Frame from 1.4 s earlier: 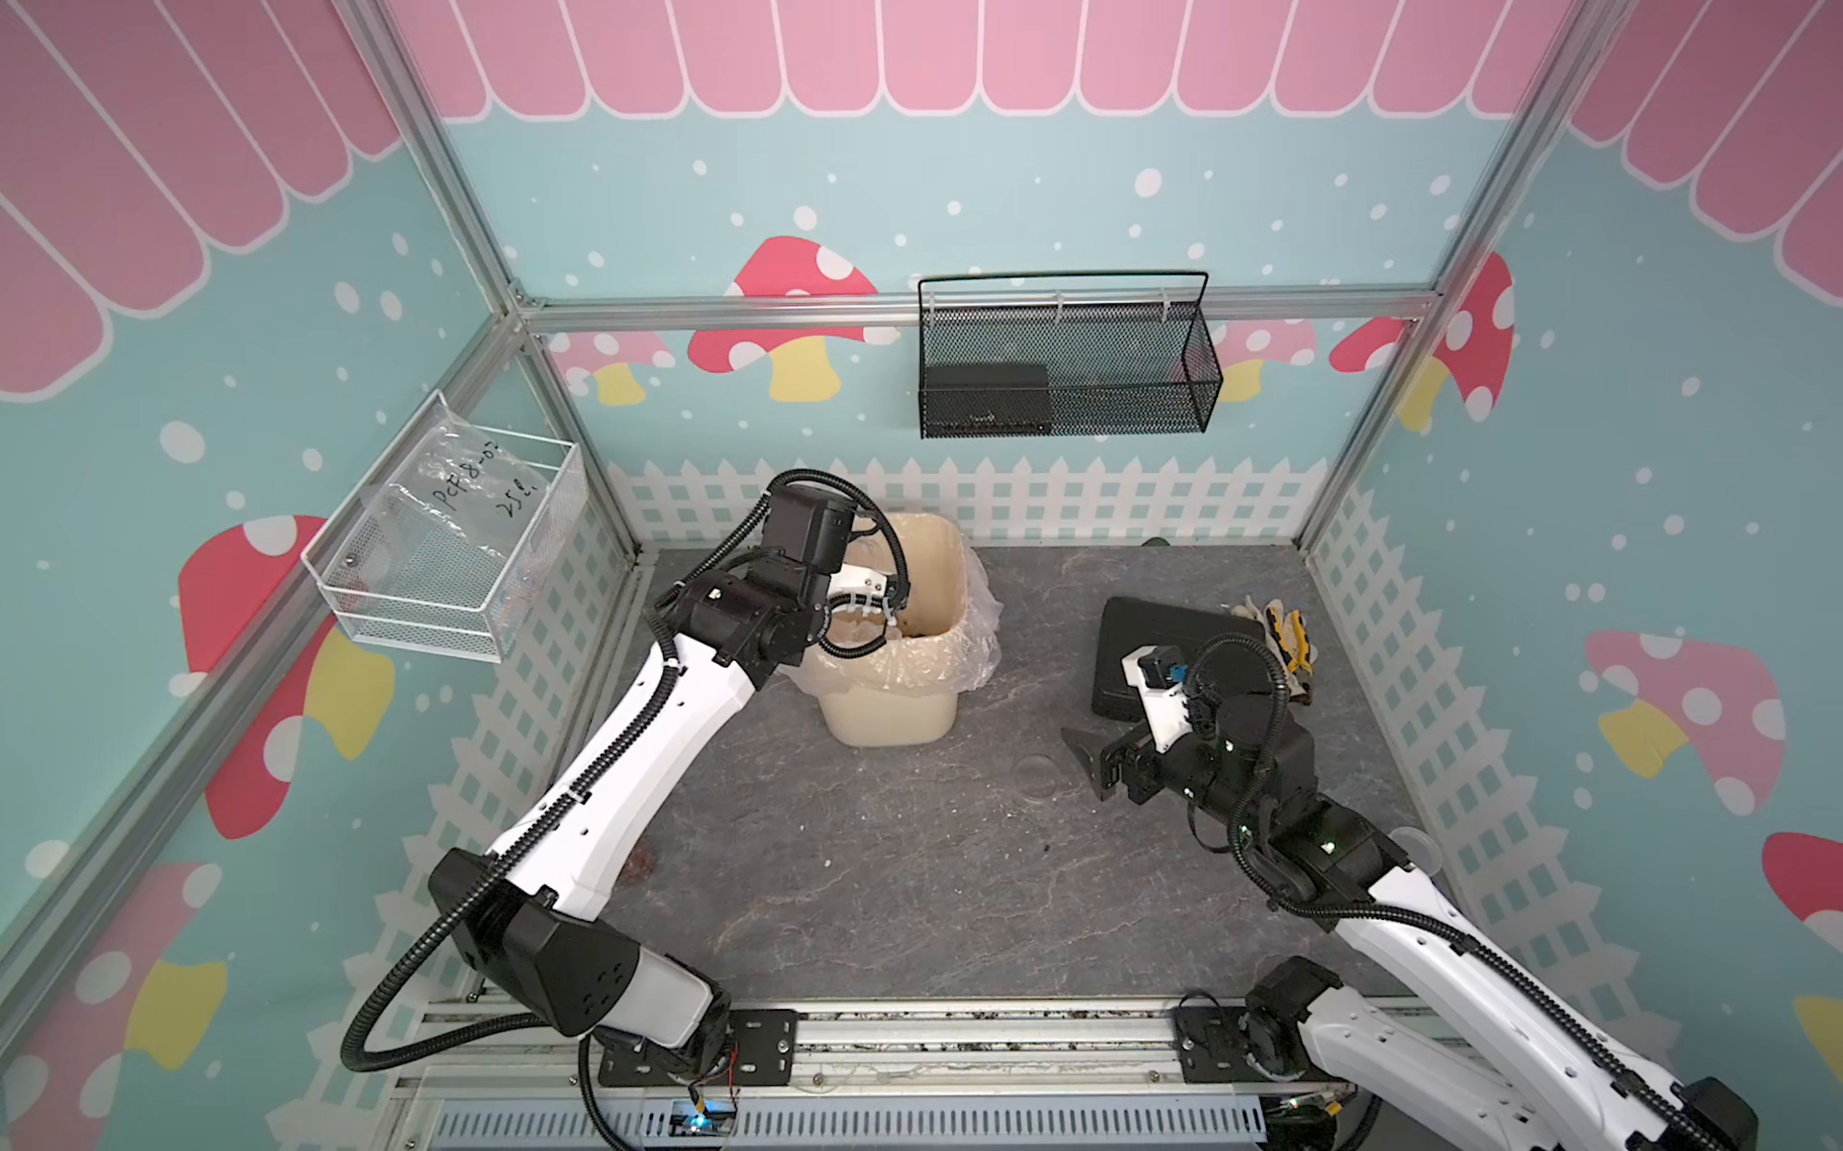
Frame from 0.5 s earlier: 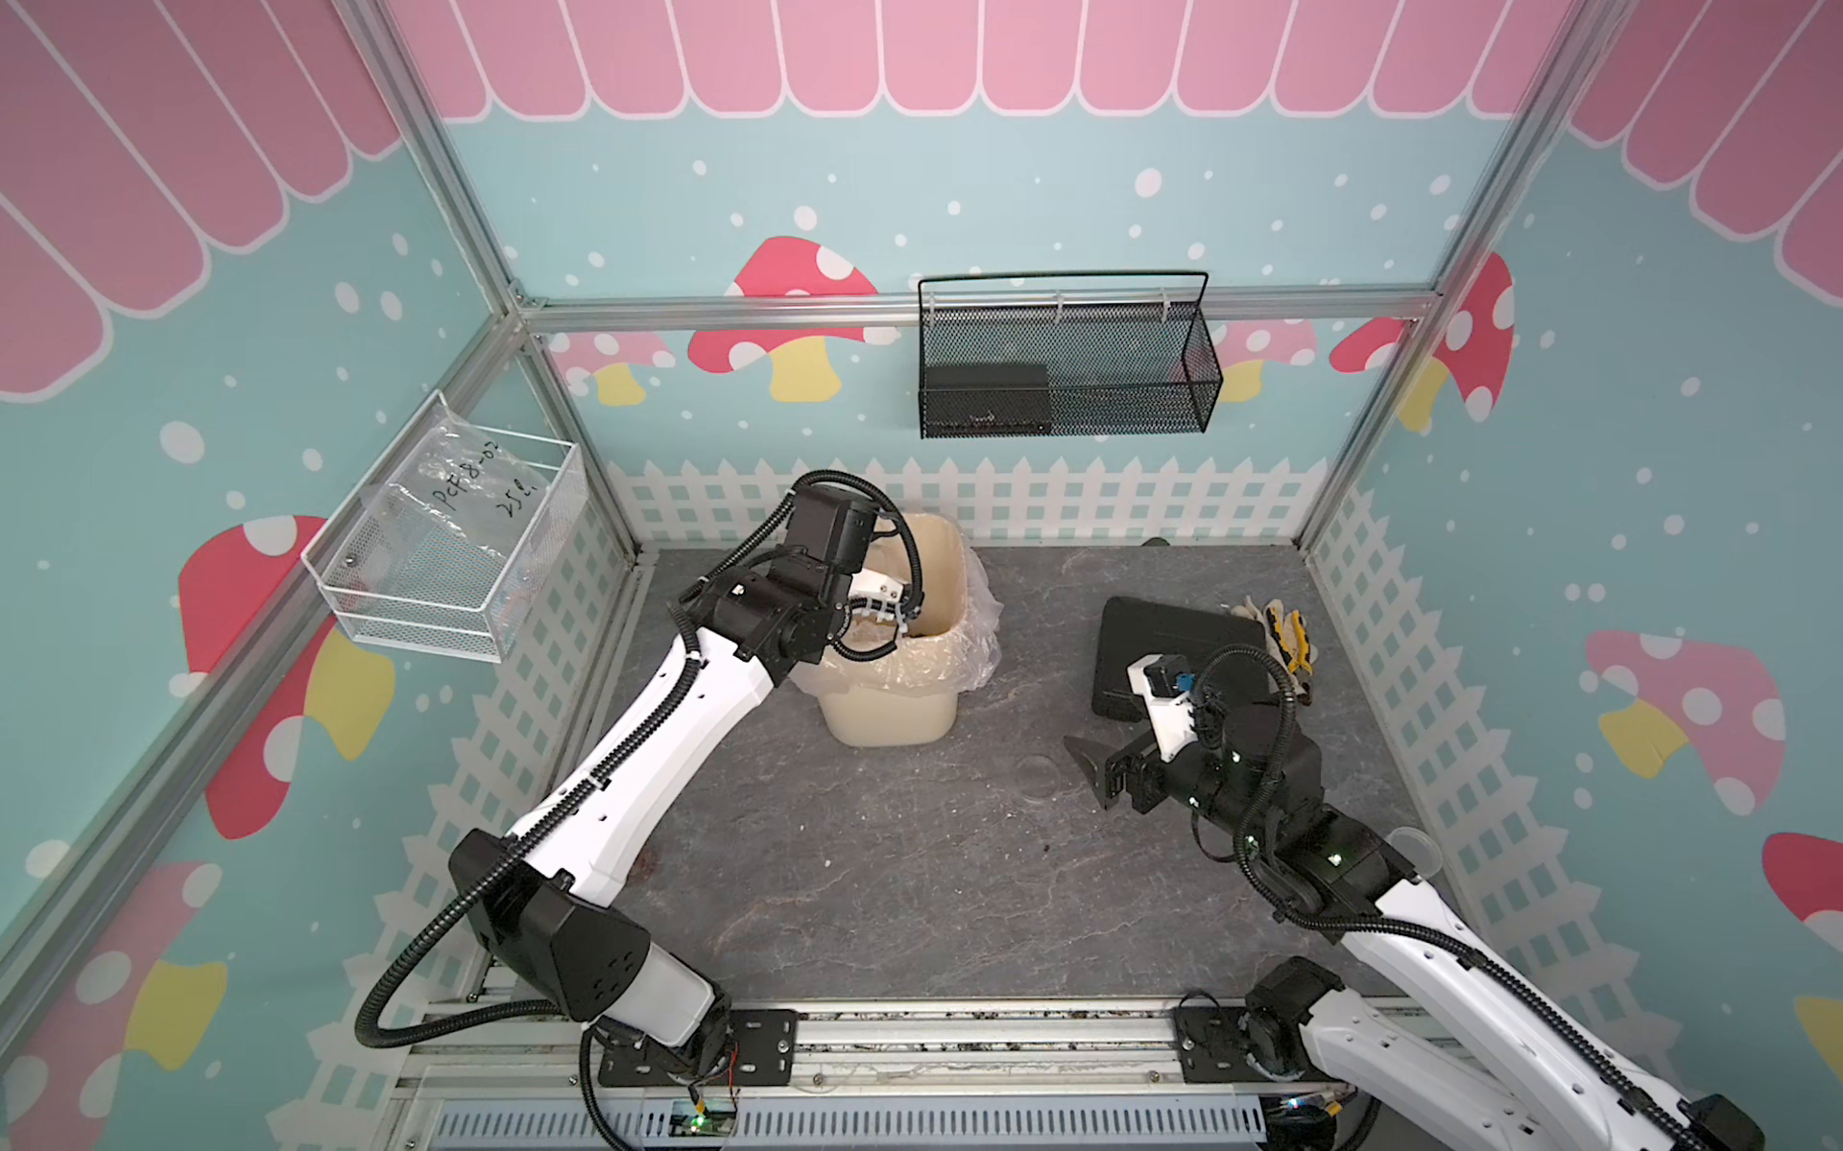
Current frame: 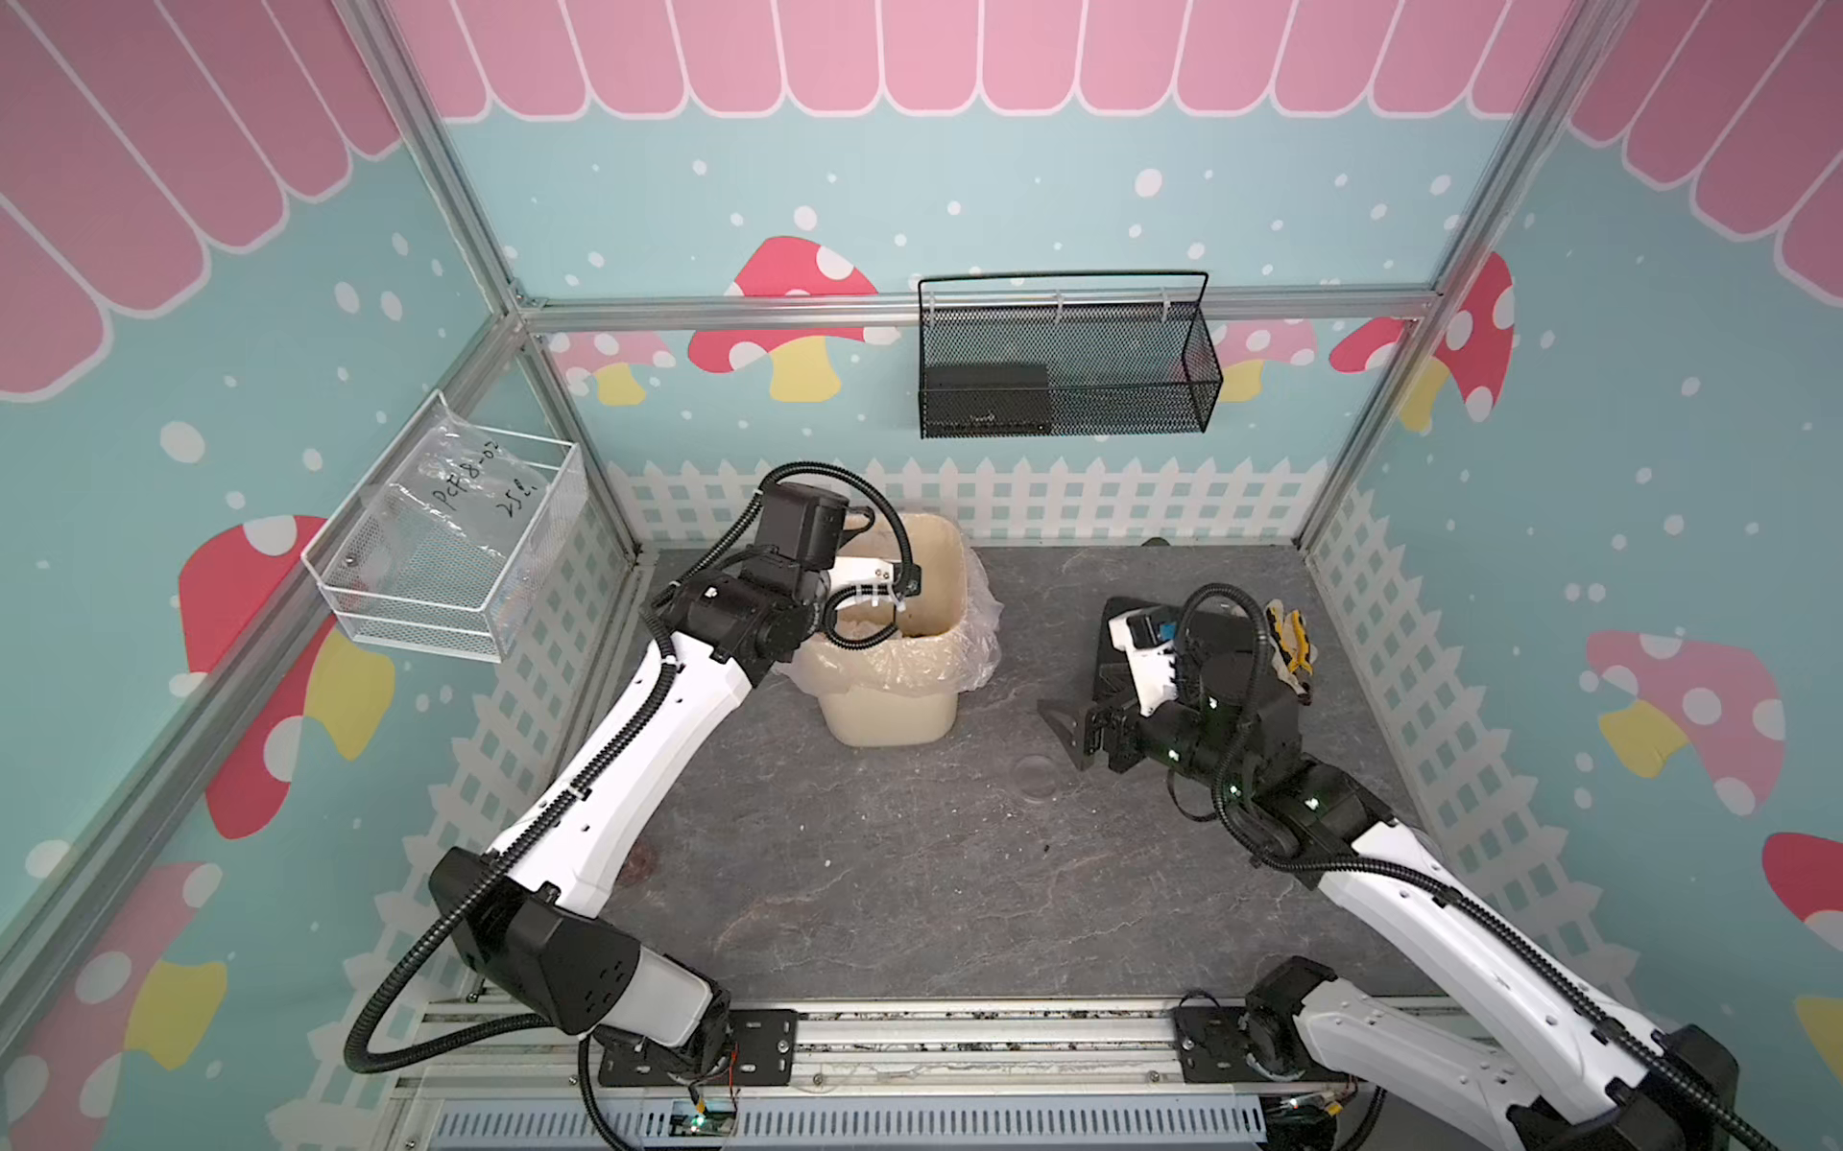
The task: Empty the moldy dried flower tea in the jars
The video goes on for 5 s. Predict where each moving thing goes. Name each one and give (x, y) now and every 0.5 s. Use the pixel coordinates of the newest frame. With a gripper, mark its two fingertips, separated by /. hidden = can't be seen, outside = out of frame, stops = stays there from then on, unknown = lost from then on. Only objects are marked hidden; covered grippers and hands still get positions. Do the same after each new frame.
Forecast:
open clear plastic jar: (855, 578) (841, 557) (826, 535) (838, 555) (855, 604) (870, 613) (868, 623) (865, 608) (861, 575) (858, 544) (858, 544)
robot's left gripper: (809, 530)/(810, 585) (797, 531)/(829, 578) (791, 532)/(844, 561) (817, 558)/(862, 600) (820, 597)/(857, 647) (824, 610)/(856, 662) (818, 619)/(848, 671) (808, 606)/(846, 660) (763, 575)/(842, 637) (732, 597)/(767, 562) (801, 580)/(785, 518)
robot's right gripper: (1039, 703)/(1099, 672) (1006, 657)/(1050, 638) (1002, 666)/(1044, 651) (997, 653)/(1032, 639) (956, 569)/(984, 558) (894, 580)/(917, 572) (881, 607)/(886, 605) (876, 589)/(879, 587) (882, 548)/(886, 546) (893, 516)/(897, 515) (887, 529)/(891, 528)

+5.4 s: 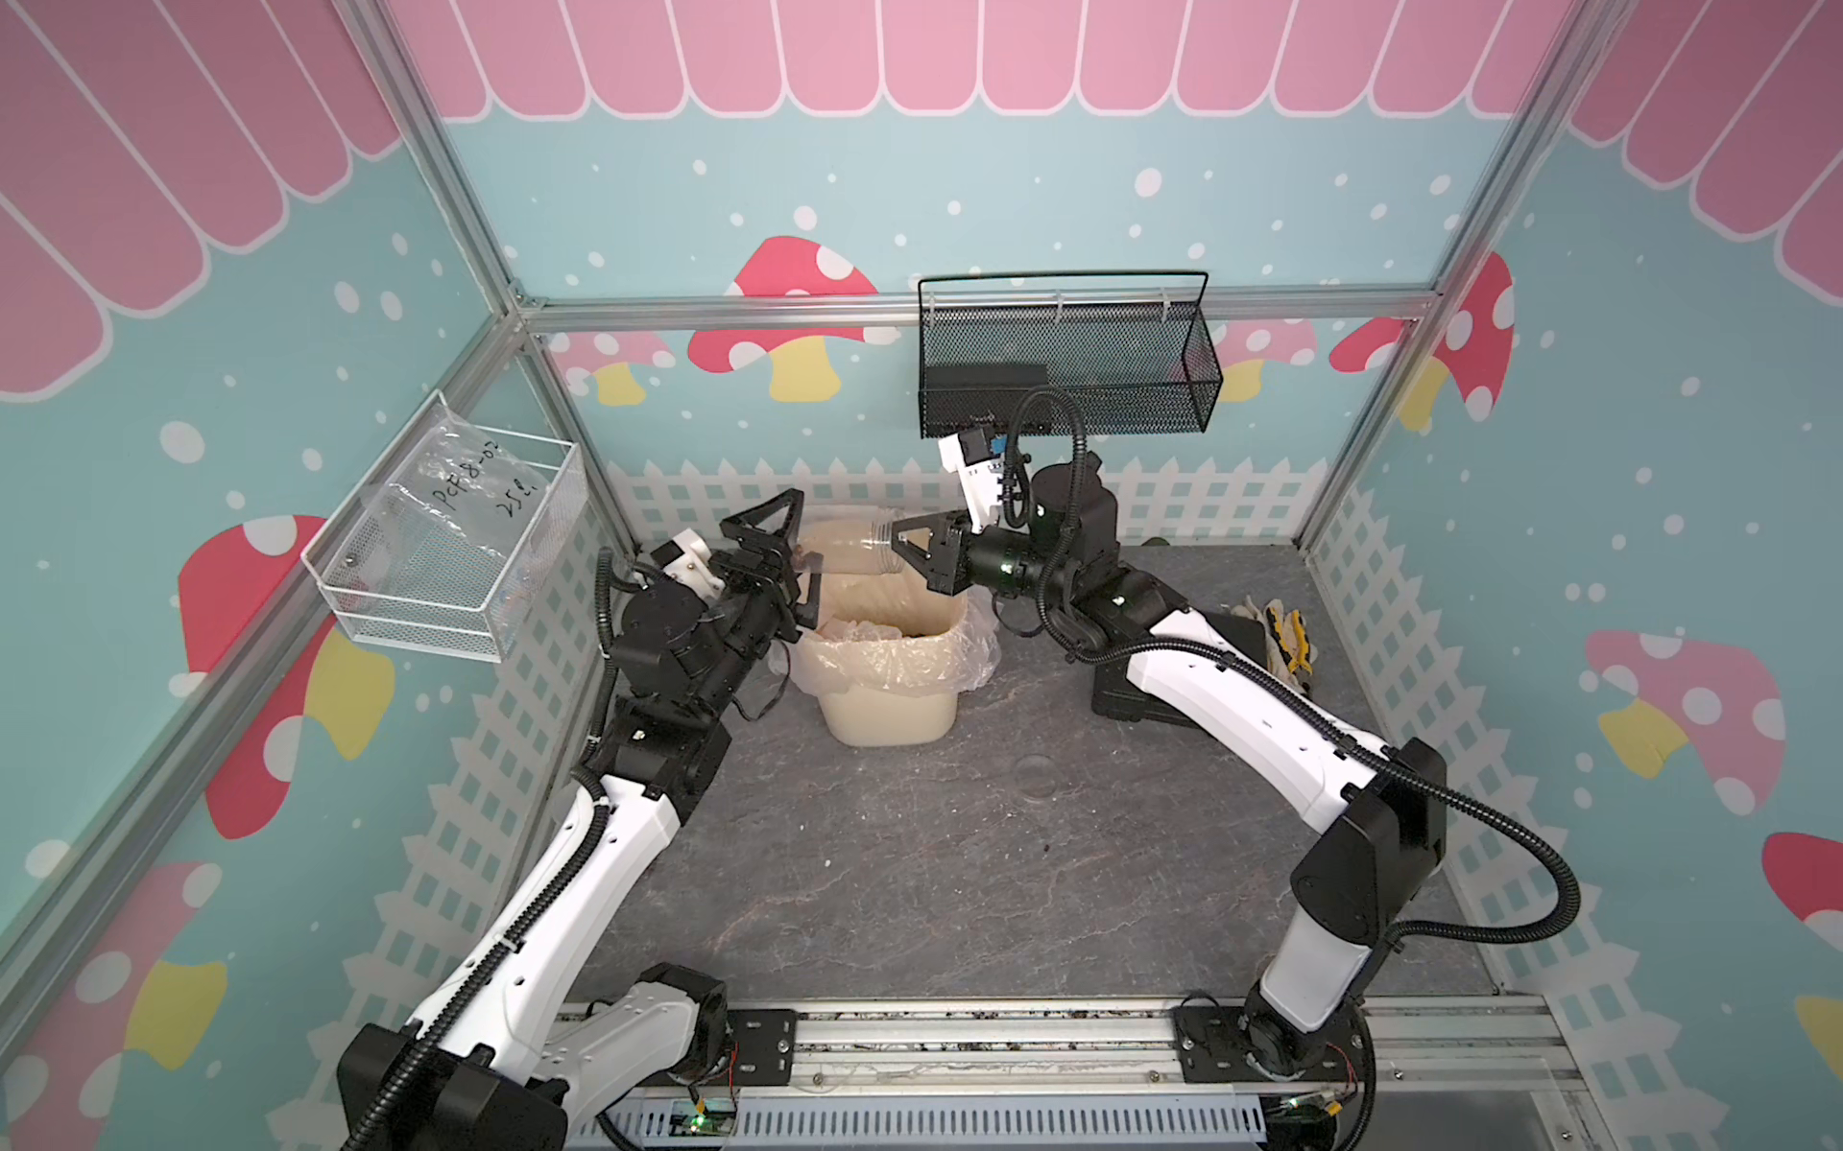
robot's left gripper: (817, 553)/(798, 493) (819, 527)/(806, 491) (804, 526)/(794, 489) (788, 488)/(810, 457) (858, 519)/(909, 518) (835, 512)/(884, 506) (820, 507)/(869, 497) (825, 517)/(872, 506) (837, 527)/(884, 517) (836, 523)/(885, 515) (828, 507)/(860, 482)
robot's right gripper: (882, 531)/(885, 530) (881, 523)/(884, 522) (902, 533)/(929, 526) (969, 597)/(1018, 574) (1034, 692)/(1086, 665) (1051, 718)/(1103, 693) (1050, 719)/(1102, 694) (1048, 721)/(1100, 696) (1054, 737)/(1105, 711) (1057, 740)/(1109, 714) (1038, 704)/(1076, 679)

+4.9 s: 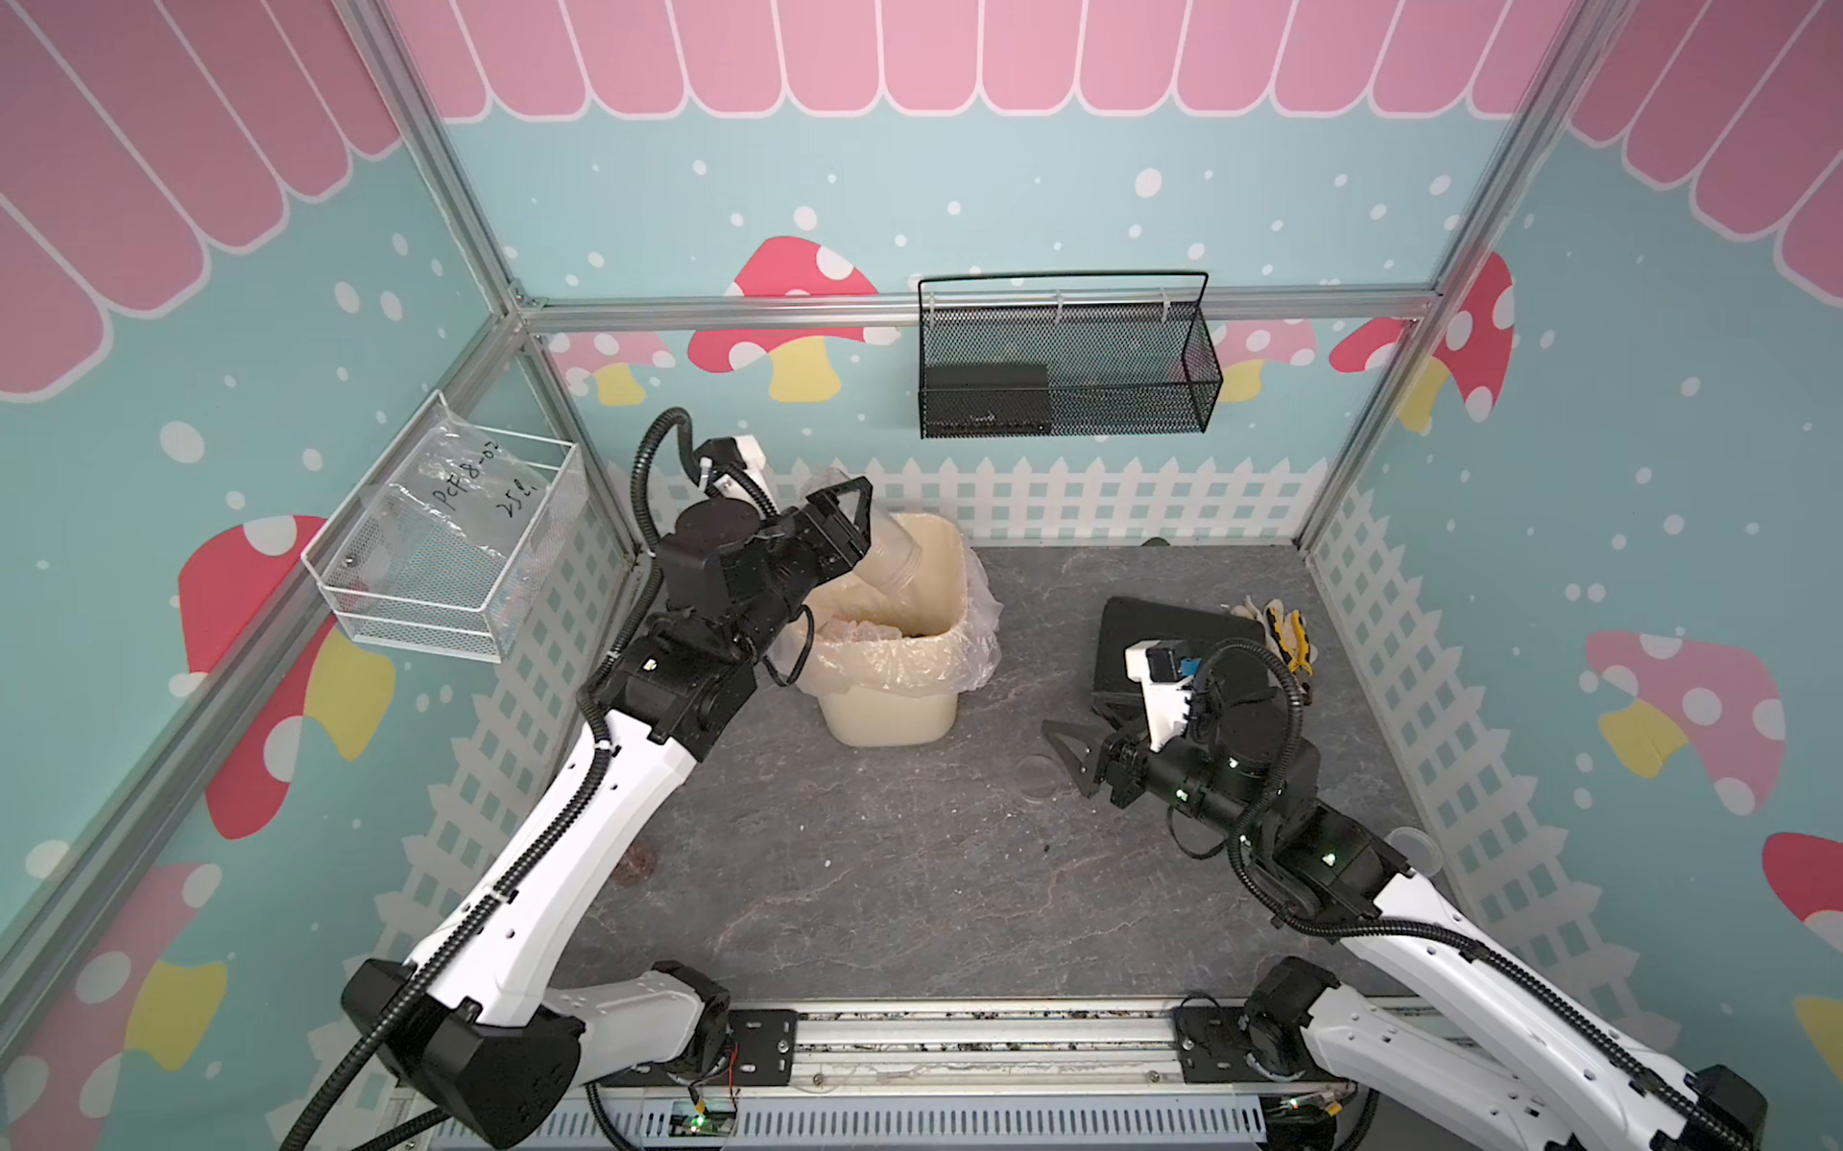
open clear plastic jar: (875, 550) (888, 566) (901, 582) (909, 594) (930, 610) (986, 647) (1043, 684) (1052, 704) (1039, 723) stops
robot's left gripper: (824, 506)/(863, 484) (860, 544)/(876, 512) (874, 549)/(885, 517) (887, 557)/(898, 526) (862, 582)/(894, 544) (831, 626)/(897, 629) (853, 718)/(920, 759) (834, 745)/(900, 791) (797, 733)/(872, 772) stops
robot's right gripper: (1044, 723)/(1089, 698) (998, 642)/(1011, 625) (959, 603)/(964, 593) (929, 597)/(929, 596) (940, 597)/(941, 595) (1022, 598)/(1025, 596) (1050, 652)/(1055, 650) (1033, 677)/(1037, 675) (1026, 708)/(1030, 705) (1023, 713)/(1034, 707) (1010, 687)/(1038, 672)

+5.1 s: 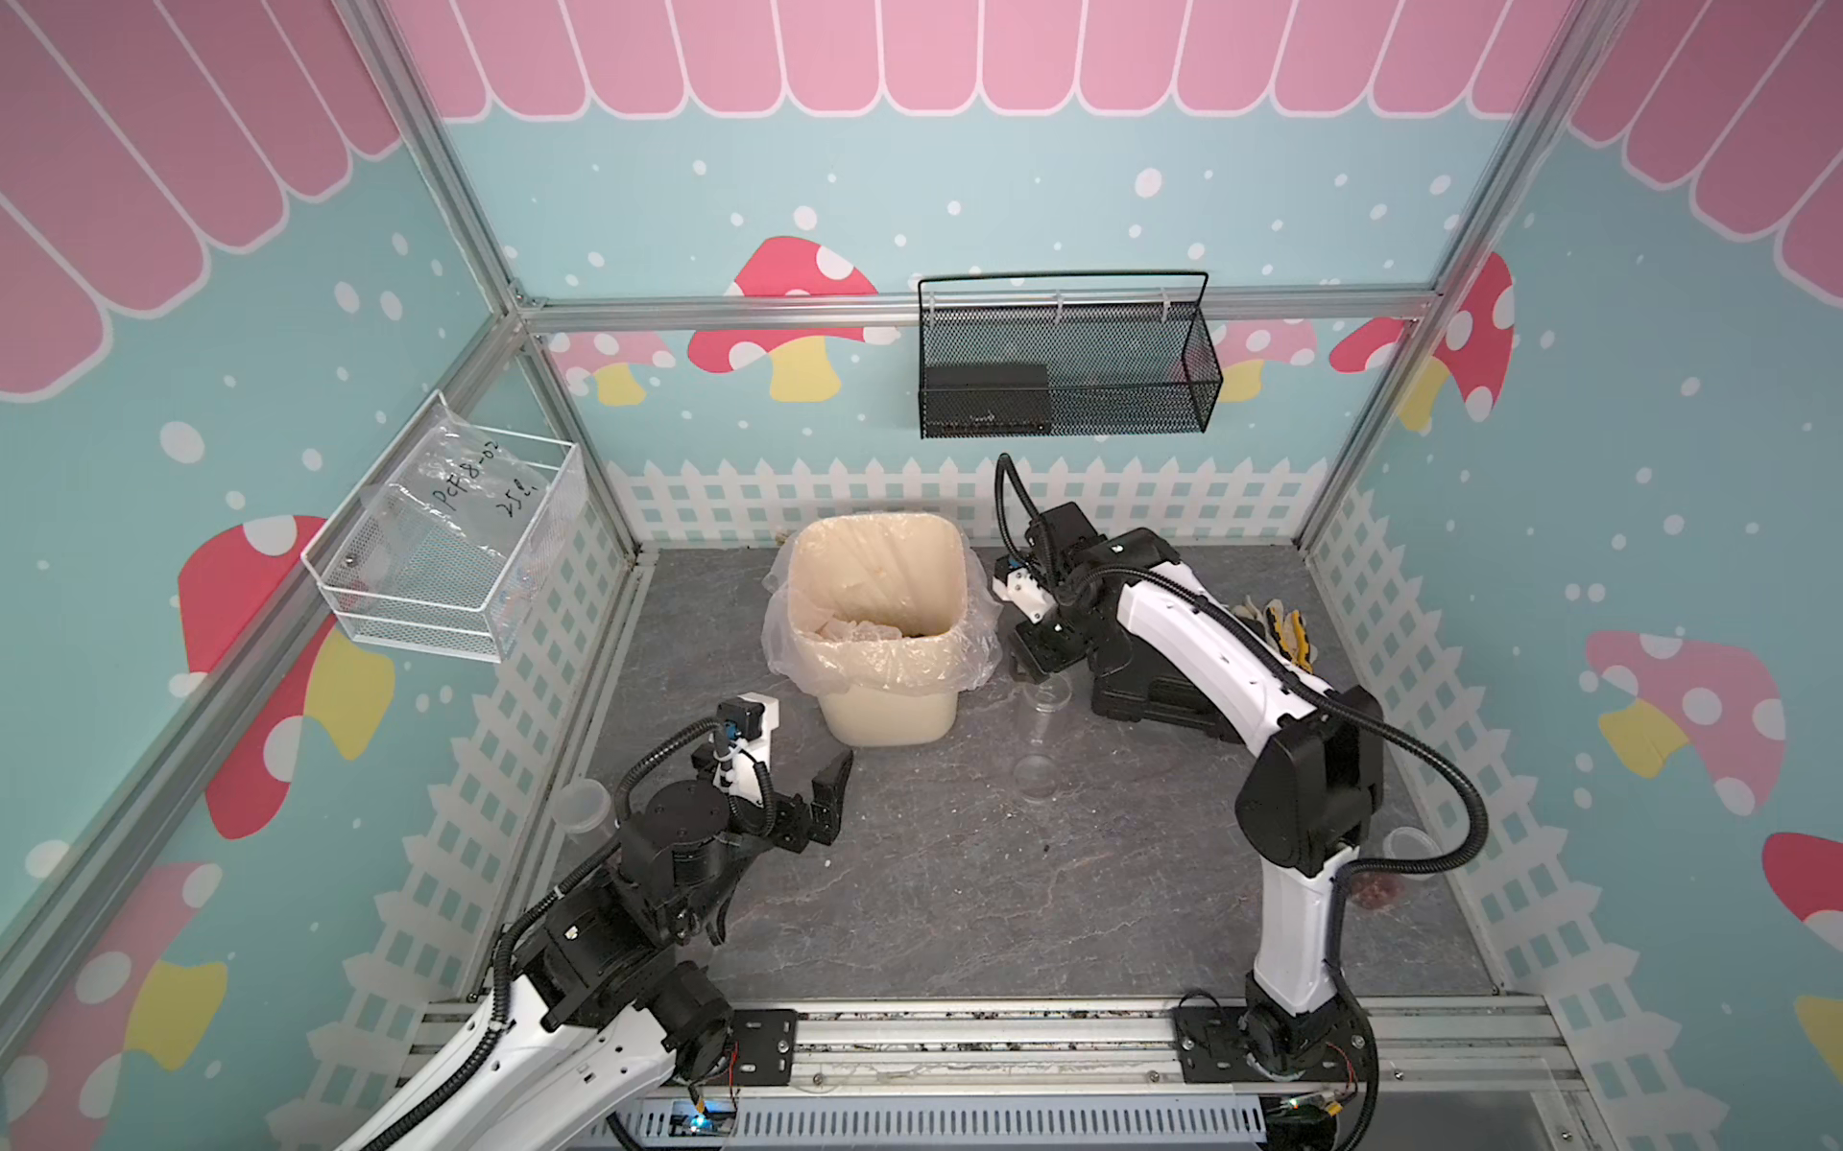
lidded clear jar of dried flower tea: (608, 834) (608, 834) (608, 834) hidden (608, 833) (608, 826) (616, 817) (643, 804) (744, 779) (883, 806) (961, 775)
robot's left gripper: (768, 731)/(850, 754) (723, 726)/(813, 728) (634, 754)/(728, 720) (525, 831)/(615, 767) (536, 831)/(615, 762) (557, 834)/(615, 774) (574, 823)/(611, 783) (594, 806)/(633, 769) (700, 772)/(741, 749) (846, 776)/(885, 778) (928, 732)/(960, 752)
robot's right gripper: (1014, 674)/(1047, 656) (1068, 655)/(1118, 627) (1092, 711)/(1149, 679) (1070, 729)/(1118, 696) (1063, 733)/(1109, 699) (1056, 740)/(1099, 706) (1052, 744)/(1095, 711) (1057, 746)/(1099, 712) (1053, 753)/(1089, 709) (1034, 783)/(1051, 721) (992, 835)/(995, 758)

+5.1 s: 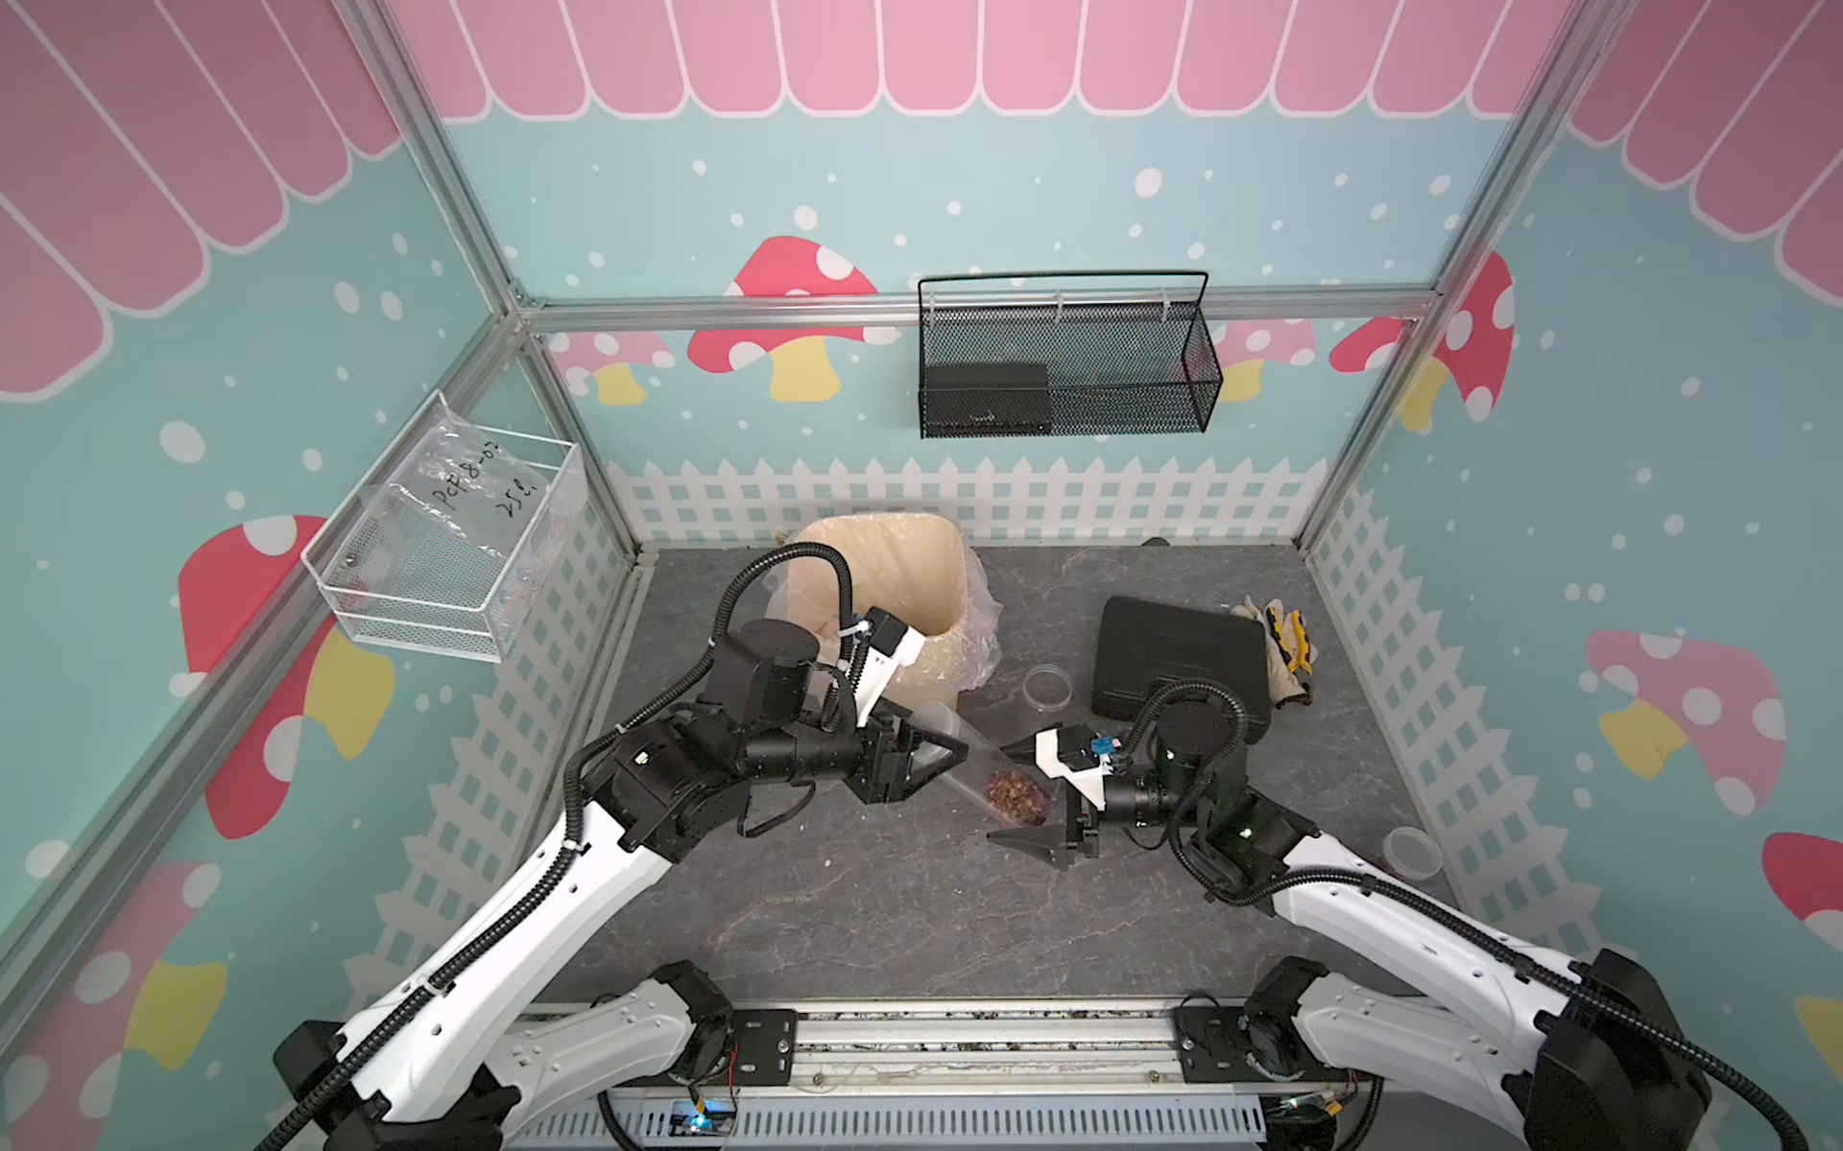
lidded clear jar of dried flower tea: (976, 768) (977, 753) (975, 760) (982, 800) (981, 813) (978, 815) (984, 794) (990, 774) (990, 789) (988, 810) (989, 821)
robot's left gripper: (933, 728)/(962, 751) (942, 721)/(969, 747) (935, 710)/(973, 785) (933, 738)/(940, 841) (942, 771)/(939, 858) (943, 770)/(941, 847) (943, 780)/(942, 837) (935, 737)/(969, 751) (913, 709)/(967, 764) (939, 758)/(943, 860) (952, 784)/(949, 852)
robot's right gripper: (988, 835)/(991, 757) (973, 806)/(976, 762) (974, 807)/(978, 763) (990, 848)/(986, 799) (989, 858)/(984, 810) (989, 863)/(982, 815) (989, 861)/(983, 814) (993, 803)/(1001, 758) (995, 808)/(1004, 762) (998, 864)/(993, 815) (997, 873)/(991, 824)

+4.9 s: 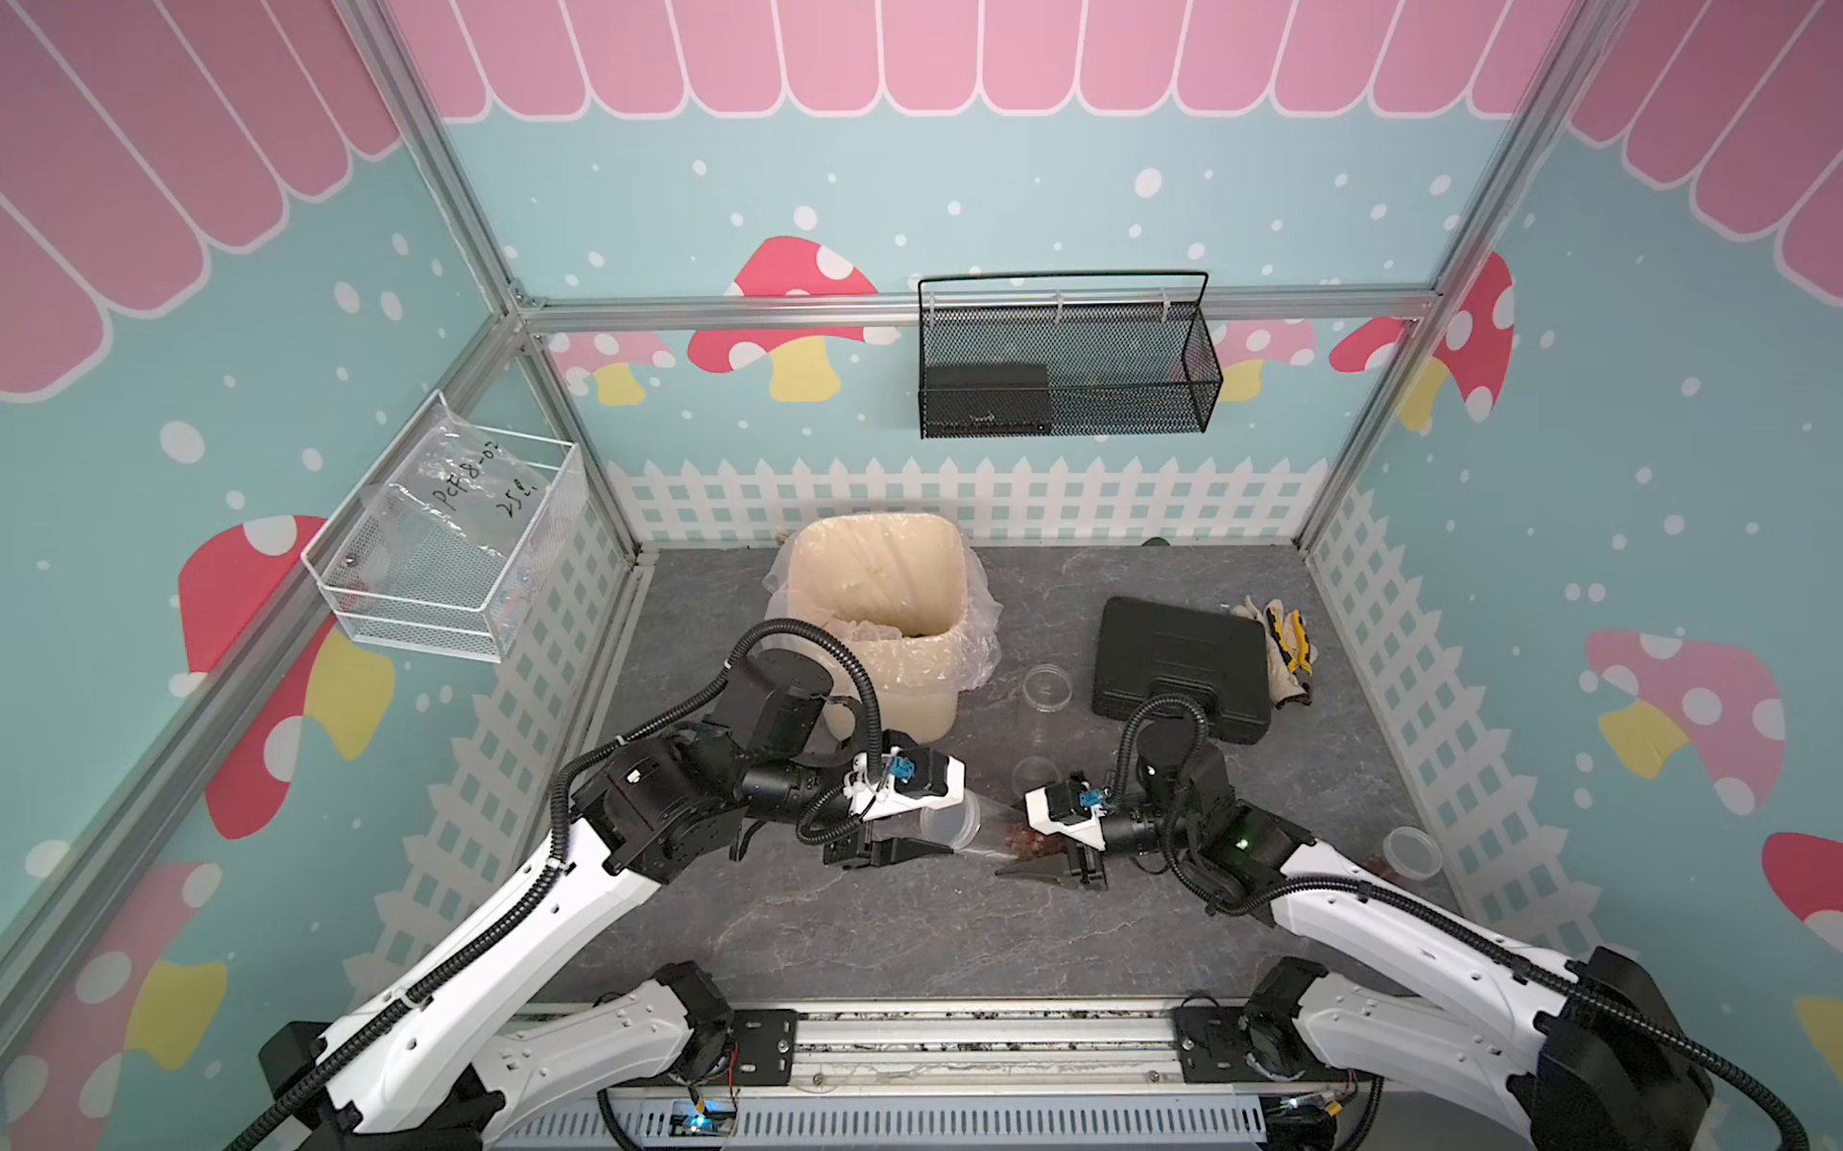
lidded clear jar of dried flower tea: (988, 826) (994, 807) (1000, 787) (1000, 795) (996, 820) (994, 814) (999, 788) (1002, 774) (1004, 782) (1003, 801) (1005, 797)
robot's left gripper: (951, 781)/(948, 850) (954, 790)/(953, 844) (941, 749)/(975, 758) (919, 714)/(971, 788) (950, 756)/(954, 856) (956, 782)/(955, 844) (944, 753)/(973, 783) (933, 744)/(1002, 764) (924, 733)/(948, 839) (960, 761)/(962, 831) (954, 762)/(968, 799)
robot's right gripper: (996, 871)/(991, 823) (997, 873)/(991, 825) (1000, 814)/(1008, 769) (997, 820)/(1004, 774) (996, 858)/(994, 810) (997, 863)/(993, 815) (995, 824)/(1001, 778) (998, 802)/(1010, 759) (997, 826)/(1003, 780) stops

